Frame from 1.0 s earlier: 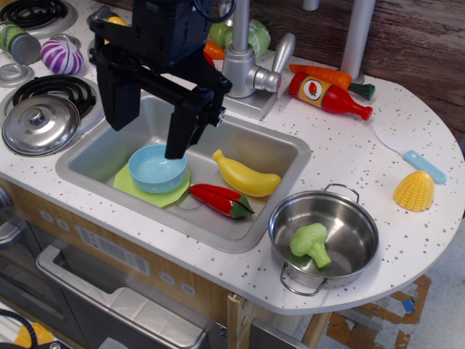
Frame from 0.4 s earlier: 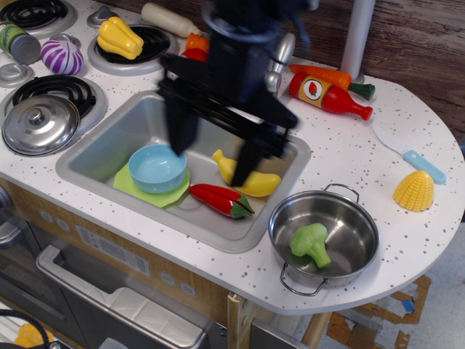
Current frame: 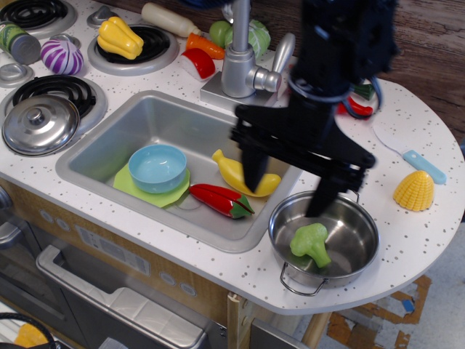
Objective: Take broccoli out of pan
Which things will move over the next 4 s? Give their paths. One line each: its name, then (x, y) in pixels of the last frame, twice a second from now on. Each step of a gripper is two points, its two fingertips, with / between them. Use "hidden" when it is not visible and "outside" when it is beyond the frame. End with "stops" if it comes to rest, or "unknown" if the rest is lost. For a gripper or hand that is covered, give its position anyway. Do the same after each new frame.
green toy broccoli: (311, 244) (311, 244) (310, 246) (308, 251) (312, 238) (344, 158) (350, 153) (354, 163) (360, 172)
black robot gripper: (252, 190)/(312, 215) (273, 219)/(329, 239) (277, 234)/(328, 252) (285, 243)/(330, 260) (291, 231)/(334, 246) (323, 152)/(365, 167) (332, 148)/(370, 161) (332, 157)/(372, 170) (330, 161)/(378, 175)

